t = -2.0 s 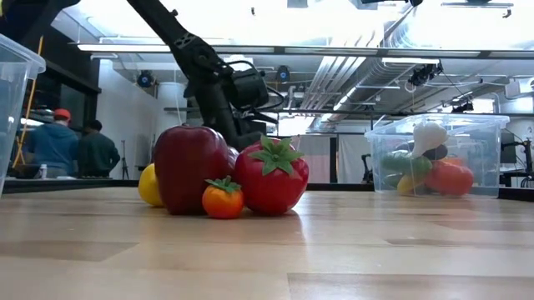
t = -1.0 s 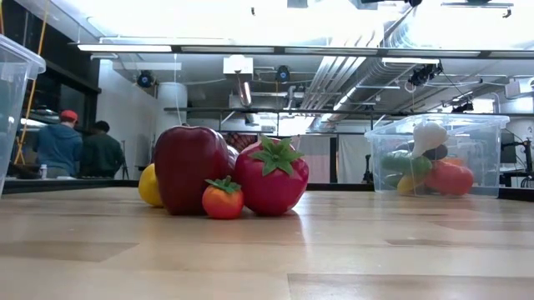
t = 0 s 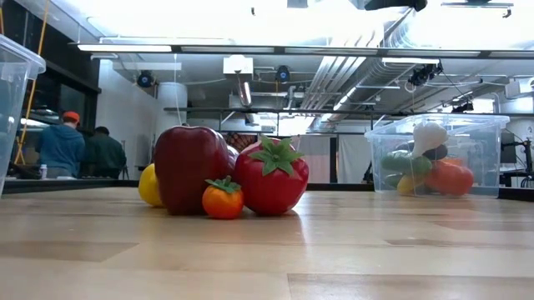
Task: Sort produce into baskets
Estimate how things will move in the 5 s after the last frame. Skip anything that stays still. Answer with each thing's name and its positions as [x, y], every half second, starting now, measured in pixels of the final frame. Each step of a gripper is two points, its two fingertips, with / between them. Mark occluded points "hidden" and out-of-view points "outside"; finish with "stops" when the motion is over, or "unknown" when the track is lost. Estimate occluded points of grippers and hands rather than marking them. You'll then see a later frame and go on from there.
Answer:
yellow lemon: [161, 184] [161, 184] [161, 184] [144, 182] [122, 180] [105, 179] [95, 180] [94, 180] [95, 180] [96, 180] hidden
tall dark red apple: [192, 170] [192, 170] [192, 170] [202, 170] [210, 170] stops
large red tomato: [270, 178] [270, 178] [270, 178] [280, 178] [287, 178] stops
small orange tomato: [223, 199] [223, 199] [223, 199] [238, 201] stops
robot's left gripper: outside outside [178, 41]/outside [176, 158]/[157, 145] [183, 144]/[166, 147] [157, 139]/[169, 139] [129, 139]/[155, 143] [113, 153]/[114, 156] [98, 170]/[97, 173] [91, 175]/[90, 180] [156, 110]/[160, 105]
robot's right gripper: outside/[366, 8] outside/[366, 8] outside/[366, 8] outside/[367, 10] outside/[367, 10] outside/[367, 10] outside/[367, 10] outside/[368, 11] outside/[368, 12] outside/[360, 21] outside/[359, 20]

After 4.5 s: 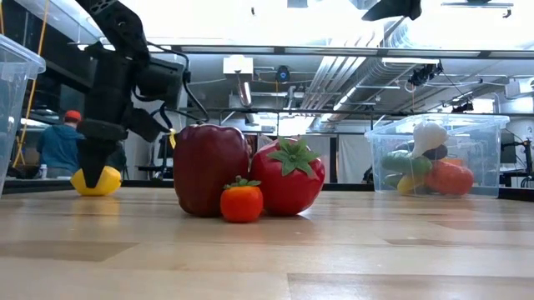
round red apple: hidden hidden hidden hidden hidden hidden hidden hidden hidden [204, 81] [43, 16]
robot's left gripper: [91, 175]/[90, 180] [156, 110]/[160, 105] outside outside outside [150, 45]/outside [247, 119]/[209, 130] [251, 150]/[200, 157] [253, 170]/[207, 180] [235, 99]/[218, 102] [63, 4]/outside

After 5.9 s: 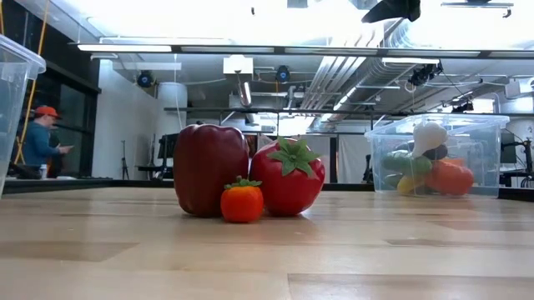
tall dark red apple: [211, 170] [211, 170] [211, 170] [211, 170] [211, 170] [173, 110] [75, 0] hidden hidden hidden hidden
robot's left gripper: outside outside [213, 64]/[193, 29] [232, 120]/[210, 110] [229, 155]/[206, 162] [201, 91]/[185, 86] outside outside outside outside outside
robot's right gripper: outside/[360, 22] outside/[361, 22] outside/[360, 22] [360, 10]/[368, 32] [363, 15]/[371, 37] [363, 13]/[370, 36] outside/[358, 19] outside outside/[377, 14] [337, 24]/[351, 62] [269, 121]/[287, 144]

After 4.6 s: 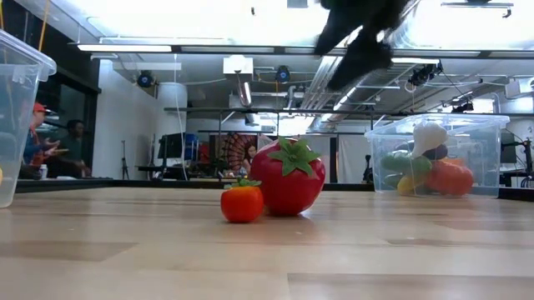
large red tomato: hidden hidden [345, 180] [380, 179] [384, 178] [357, 179] [359, 179] [386, 179] [389, 179] [378, 178] [395, 179]
robot's left gripper: outside outside outside outside outside outside outside outside outside outside [130, 1]/outside
robot's right gripper: [318, 58]/[331, 88] [263, 134]/[285, 149] [282, 182]/[302, 179] [291, 190]/[306, 182] [334, 106]/[347, 112] [373, 98]/[386, 123] [360, 79]/[367, 106] [374, 89]/[375, 111] [379, 96]/[378, 114] [399, 88]/[392, 107] [401, 92]/[385, 106]

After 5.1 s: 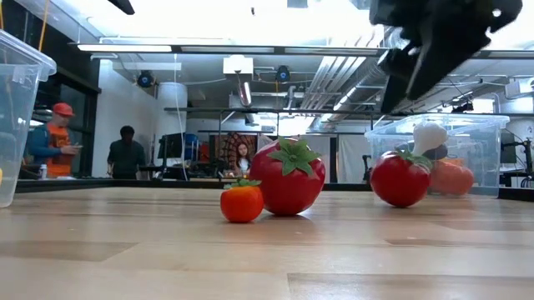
large red tomato: [400, 179] [370, 179] [355, 179] [342, 178] [342, 178] [341, 178] [345, 179] [349, 179] [336, 113] hidden hidden
robot's left gripper: [136, 0]/outside outside outside [172, 11]/outside [196, 16]/outside [226, 39]/[265, 6] [221, 53]/[260, 19] [221, 51]/[260, 18] [219, 45]/[257, 13] outside outside
robot's right gripper: [406, 101]/[384, 112] [397, 170]/[379, 162] [383, 198]/[372, 188] [376, 145]/[375, 144] [338, 112]/[343, 119] [345, 144]/[333, 148] [341, 164]/[322, 166] [334, 193]/[317, 189] [325, 120]/[317, 124] [275, 3]/[273, 40] outside

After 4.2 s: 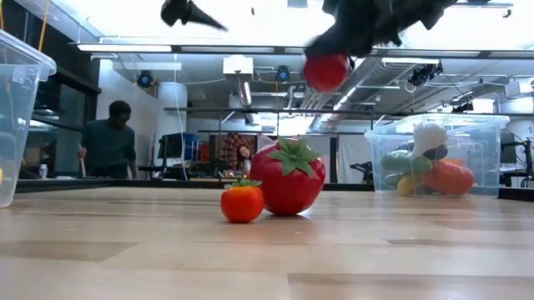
robot's left gripper: [229, 19]/outside outside outside outside outside outside outside outside outside outside outside
robot's right gripper: [306, 58]/[302, 76] outside/[227, 20] outside outside outside outside outside [191, 15]/[188, 56] [271, 11]/[255, 50] outside/[338, 46] [328, 11]/[323, 66]

